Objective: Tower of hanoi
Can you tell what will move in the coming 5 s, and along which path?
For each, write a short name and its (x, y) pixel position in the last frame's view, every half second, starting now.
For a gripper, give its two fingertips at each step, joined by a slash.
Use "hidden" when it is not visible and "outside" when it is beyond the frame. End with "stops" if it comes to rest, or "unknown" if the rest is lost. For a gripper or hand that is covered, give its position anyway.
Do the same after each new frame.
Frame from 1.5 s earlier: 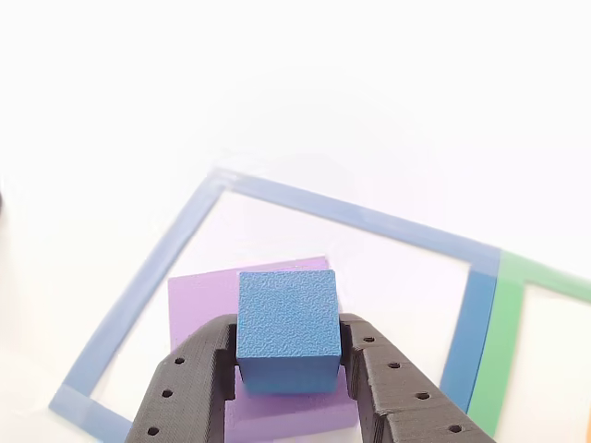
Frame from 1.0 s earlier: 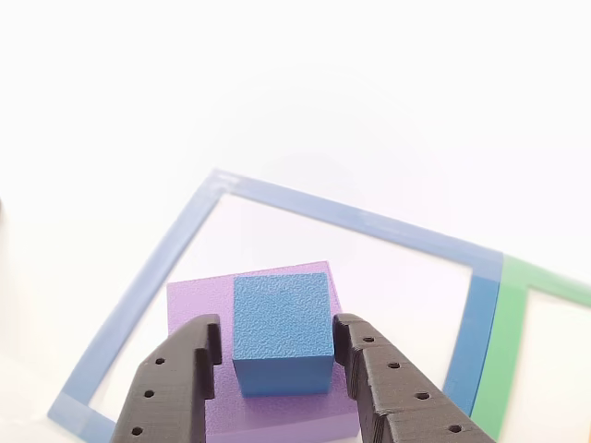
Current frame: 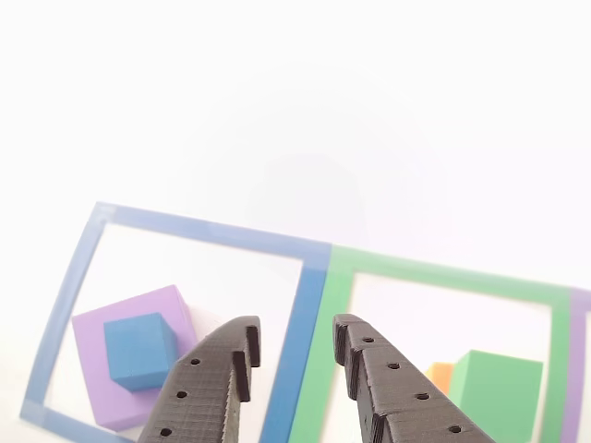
small blue cube: (140, 352) (115, 290) (89, 228) (46, 246) hidden hidden hidden hidden hidden hidden hidden
green cube: (496, 401) (404, 306) (311, 211) (236, 232) (170, 336) (152, 340) (189, 344) (226, 348) (251, 338) (264, 328) (268, 329)
orange block: (477, 413) (392, 320) (307, 227) (239, 251) (180, 361) (165, 377) (198, 386) (231, 395) (252, 387) (265, 374) (273, 398)
black robot gripper: (251, 320)/(343, 318) (245, 320)/(343, 318) (238, 320)/(343, 318) (132, 325)/(343, 318) (46, 339)/(343, 318) (39, 341)/(343, 318) (52, 337)/(343, 318) (66, 334)/(343, 318) (116, 326)/(343, 318) (176, 320)/(344, 318) (191, 319)/(345, 318)

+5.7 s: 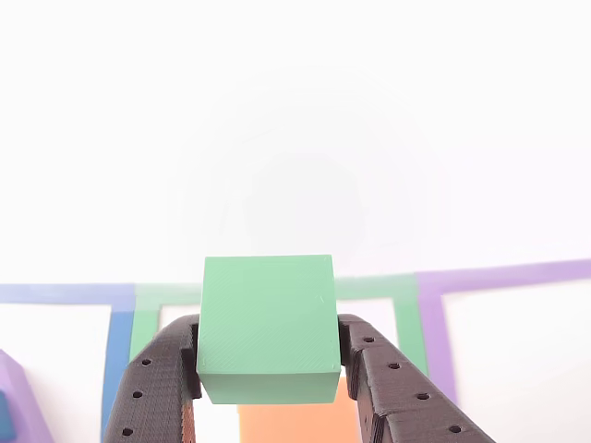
small blue cube: (0, 417) (31, 354) hidden hidden hidden hidden hidden hidden hidden hidden (41, 278)
green cube: (269, 330) (269, 330) (269, 330) (269, 330) (269, 330) (269, 330) (269, 330) (267, 336) (281, 351) (373, 296) (467, 255)
orange block: (298, 437) (235, 341) (156, 375) (78, 409) (0, 441) (0, 441) hidden hidden hidden hidden (262, 263)
black robot gripper: (192, 319)/(345, 318) (192, 319)/(345, 318) (192, 319)/(345, 318) (192, 319)/(345, 318) (192, 319)/(345, 318) (192, 319)/(345, 318) (192, 319)/(345, 318) (178, 320)/(345, 318) (137, 324)/(343, 318) (215, 323)/(343, 318) (279, 322)/(343, 318)

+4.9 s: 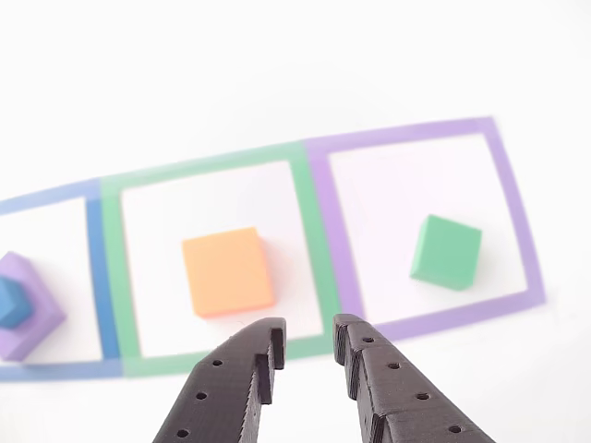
small blue cube: (6, 302) (184, 183) (184, 234) (184, 286) (187, 344) (208, 342) (234, 320) (249, 357) (267, 356) (283, 356) (289, 355)
green cube: (446, 252) (549, 269) hidden hidden hidden hidden hidden hidden hidden hidden hidden
orange block: (229, 273) (393, 224) (443, 294) (492, 364) (537, 432) (577, 440) (589, 434) (589, 441) (589, 441) hidden hidden
black robot gripper: (277, 322)/(343, 318) (287, 323)/(343, 318) (190, 328)/(343, 318) (93, 332)/(343, 318) (52, 337)/(343, 318) (52, 337)/(343, 318) (52, 337)/(343, 318) (52, 337)/(343, 318) (119, 326)/(343, 318) (172, 321)/(343, 318) (207, 320)/(344, 318)

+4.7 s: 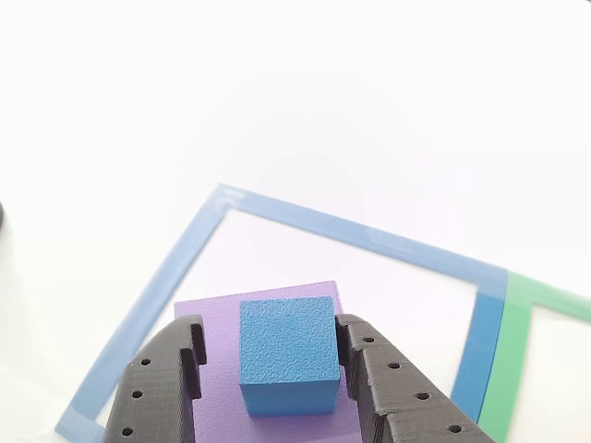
green cube: hidden hidden hidden hidden hidden (474, 328) (393, 304) (322, 297) (306, 324) (304, 359) (296, 371)
orange block: hidden hidden hidden hidden (441, 391) (316, 320) (219, 328) (130, 352) (73, 392) (25, 436) (4, 438)
black robot gripper: (193, 319)/(344, 318) (217, 320)/(344, 318) (231, 320)/(344, 318) stops

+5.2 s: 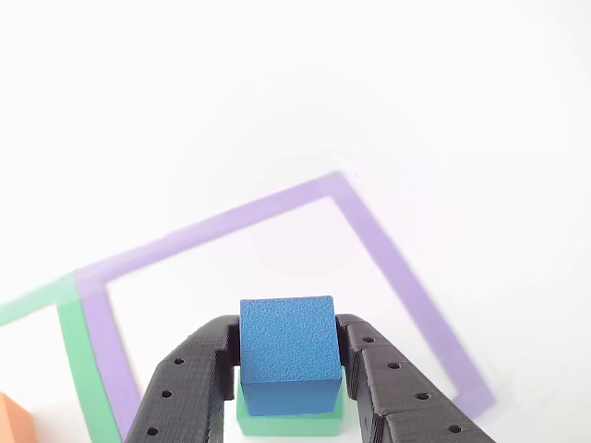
small blue cube: (290, 355) (290, 355) (285, 355) (281, 354) (280, 354) (293, 359) (398, 283) (501, 265) (530, 278) (528, 290) (522, 265)
green cube: (290, 382) (284, 393) (283, 394) (283, 394) (285, 395) (296, 393) (391, 305) (485, 280) (513, 293) (508, 314) (502, 303)
orange block: (0, 441) (0, 441) (0, 441) (0, 441) (3, 441) (18, 441) (160, 340) (307, 269) (335, 274) (263, 325) (195, 335)
black robot gripper: (231, 320)/(344, 318) (231, 320)/(344, 318) (217, 320)/(344, 318) (203, 320)/(343, 318) (188, 320)/(343, 318) (166, 321)/(343, 318) (261, 323)/(343, 318) (287, 323)/(343, 318) (258, 323)/(343, 318) (112, 329)/(343, 318) (0, 356)/(343, 318)

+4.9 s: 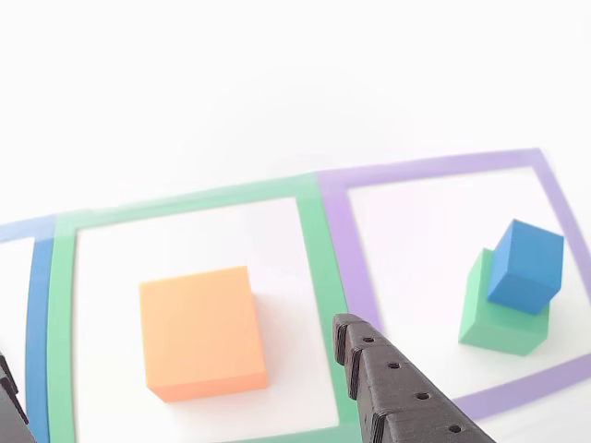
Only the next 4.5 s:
small blue cube: (525, 267) (508, 258) (531, 257) (563, 256) (589, 246) (589, 253) hidden hidden hidden (589, 369)
green cube: (505, 304) (490, 303) (510, 305) (541, 307) (580, 303) (589, 311) (589, 317) (589, 317) (589, 356) (581, 382)
orange block: (203, 333) (162, 344) (159, 347) (167, 345) (187, 336) (194, 344) (220, 346) (244, 343) (254, 342) (254, 341)
black robot gripper: (0, 355)/(343, 318) (0, 359)/(343, 318) (1, 355)/(343, 318) (6, 350)/(343, 318) (20, 345)/(343, 318) (42, 339)/(343, 318) (94, 328)/(343, 318) (138, 323)/(345, 318) (155, 321)/(345, 318) (155, 321)/(345, 318)

